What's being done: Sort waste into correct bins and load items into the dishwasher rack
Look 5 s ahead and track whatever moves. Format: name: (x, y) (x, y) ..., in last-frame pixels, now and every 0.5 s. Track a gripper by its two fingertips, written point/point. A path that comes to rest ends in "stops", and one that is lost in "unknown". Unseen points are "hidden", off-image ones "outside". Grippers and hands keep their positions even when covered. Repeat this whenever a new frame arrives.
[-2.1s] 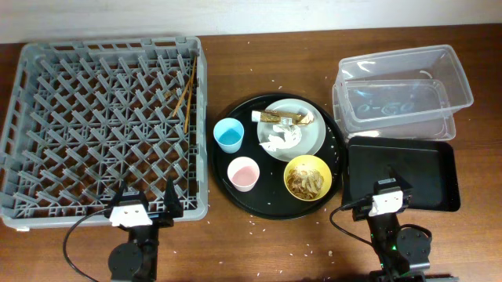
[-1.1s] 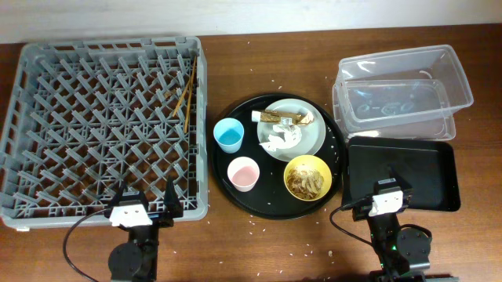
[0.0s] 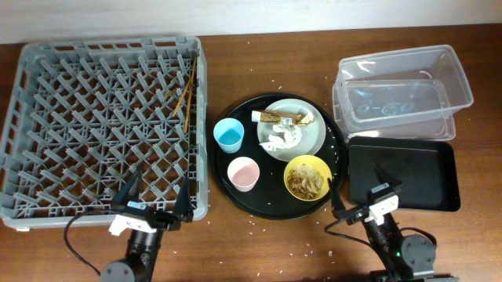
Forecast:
crumpled white napkin: (282, 137) (282, 137) (282, 137) (319, 106) (371, 71) (384, 99) stops
gold snack wrapper: (282, 118) (282, 118) (282, 118) (282, 118) (282, 118) (283, 117) (309, 110) (393, 95) stops
yellow bowl: (307, 178) (307, 178) (307, 178) (307, 178) (307, 178) (307, 178) (307, 178) (307, 178) (308, 178) (331, 167) (376, 143)
food scraps: (305, 183) (305, 183) (305, 183) (305, 183) (305, 183) (305, 183) (305, 183) (305, 183) (305, 183) (332, 174) (384, 157)
robot's left gripper: (142, 167)/(186, 177) (127, 147)/(182, 167) (169, 129)/(207, 135) (180, 137)/(215, 142) stops
robot's right gripper: (330, 181)/(371, 163) (333, 178)/(370, 159) (308, 119)/(338, 116) (292, 144)/(294, 143) (380, 69)/(399, 77) (279, 133)/(294, 119) (323, 87)/(323, 87) (370, 62)/(387, 79) (281, 194)/(294, 188) (289, 169)/(290, 169) (363, 138)/(363, 138)

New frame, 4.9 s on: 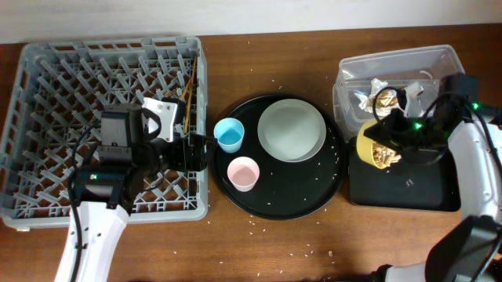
yellow bowl: (376, 144) (373, 140) (378, 140) (361, 153) (302, 192) (293, 190) stops
food scraps: (385, 154) (380, 170) (383, 174) (383, 173) stops
pink cup: (243, 174) (243, 174) (243, 174) (243, 174) (243, 174) (243, 171) (240, 155) (237, 139) (236, 135) (236, 133) (204, 135)
robot's left gripper: (180, 137)/(215, 142) (180, 137)/(215, 142) (180, 137)/(215, 142) (180, 137)/(215, 142) (180, 136)/(215, 142) (153, 117)/(186, 115) (151, 121)/(176, 118) (171, 124)/(186, 127) (218, 137)/(217, 153) (230, 136)/(229, 150) (194, 142)/(210, 137)
robot's right gripper: (367, 134)/(367, 134) (380, 137)/(380, 137) (384, 137)/(384, 137) (365, 147)/(365, 147) (278, 201)/(279, 201) (249, 152)/(267, 145) (255, 169)/(255, 169) (263, 113)/(263, 113) (252, 120)/(252, 120) (251, 123)/(251, 122) (280, 113)/(294, 103)

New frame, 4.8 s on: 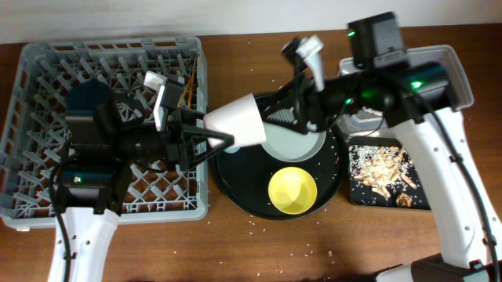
pink cup: (236, 124) (156, 152) (91, 175) (90, 179) (90, 179) (90, 179) hidden hidden hidden hidden hidden
blue cup: (229, 136) (229, 136) (229, 136) (231, 136) (243, 136) (255, 136) (249, 141) (243, 138) (240, 128) (209, 132) (162, 145)
robot's left gripper: (227, 125)/(231, 135) (105, 176)/(126, 161) (86, 182)/(102, 164) (89, 162)/(118, 133) (135, 149)/(172, 136) (185, 114)/(203, 113) (234, 130)/(233, 141) (233, 131)/(230, 141) (221, 125)/(231, 128) (145, 149)/(167, 141) (114, 156)/(134, 145)
robot's right gripper: (267, 111)/(275, 97) (283, 129)/(303, 119) (283, 130)/(304, 120) (267, 131)/(287, 121) (242, 140)/(244, 139) (278, 112)/(278, 112) (246, 133)/(246, 133) (242, 117)/(242, 117) (266, 101)/(270, 89) (279, 107)/(295, 99) (285, 112)/(302, 106)

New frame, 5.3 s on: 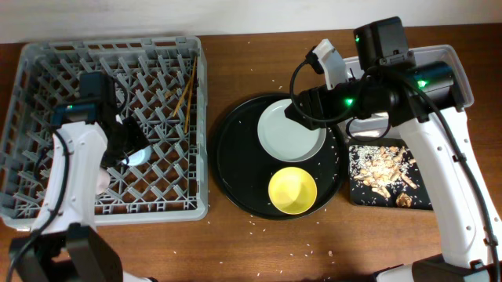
yellow bowl: (293, 190) (293, 190) (293, 190) (293, 190) (297, 180) (297, 169) (267, 184) stops
robot's left gripper: (124, 158)/(143, 147) (110, 146)/(147, 126) (148, 120)/(192, 125) (148, 121)/(192, 127) (148, 121)/(192, 127) (148, 121)/(192, 127) (148, 121)/(192, 127) (148, 121)/(192, 127) (148, 121)/(192, 127) (149, 121)/(192, 126) (242, 134)/(270, 142)
robot's right gripper: (287, 113)/(305, 107) (288, 114)/(307, 107) (285, 164)/(304, 160) (257, 183)/(279, 181) (279, 189)/(279, 189) (262, 176)/(262, 176) (226, 151)/(261, 141) (357, 125)/(414, 119) (360, 168)/(402, 172) stops

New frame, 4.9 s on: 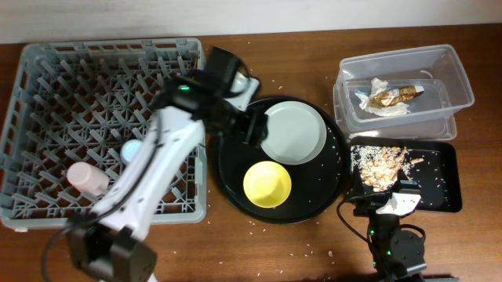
yellow bowl: (267, 184) (267, 184) hidden hidden (146, 94) (155, 103) (155, 109) (154, 114) (156, 115) stops
wooden chopsticks: hidden (187, 97) (187, 97) (187, 97) (187, 97) (187, 105) hidden hidden hidden (193, 108) hidden
robot's left gripper: (234, 128)/(266, 136) (245, 165)/(263, 170) (243, 191)/(243, 191) (139, 106)/(139, 106) (130, 98)/(130, 98) (138, 104)/(138, 104) (138, 103)/(138, 103) (136, 116)/(136, 116) (162, 112)/(163, 112) (140, 118)/(140, 118) (133, 111)/(133, 111)

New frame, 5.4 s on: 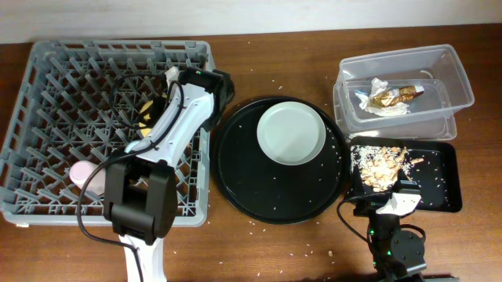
yellow bowl: (157, 118) (166, 113) (131, 118) (134, 117) (139, 102) (132, 99) hidden (126, 110) (136, 117) (152, 130) (165, 139)
blue cup: (139, 155) (139, 155) hidden hidden hidden hidden hidden hidden hidden hidden (129, 157)
robot's left gripper: (138, 119)/(138, 119) (149, 118)/(149, 118) (117, 118)/(117, 118) (113, 126)/(113, 126) (126, 102)/(126, 102) (118, 102)/(118, 102) (127, 100)/(127, 100) (97, 111)/(97, 111) (132, 113)/(156, 123) (246, 109)/(279, 116) (252, 140)/(275, 143)

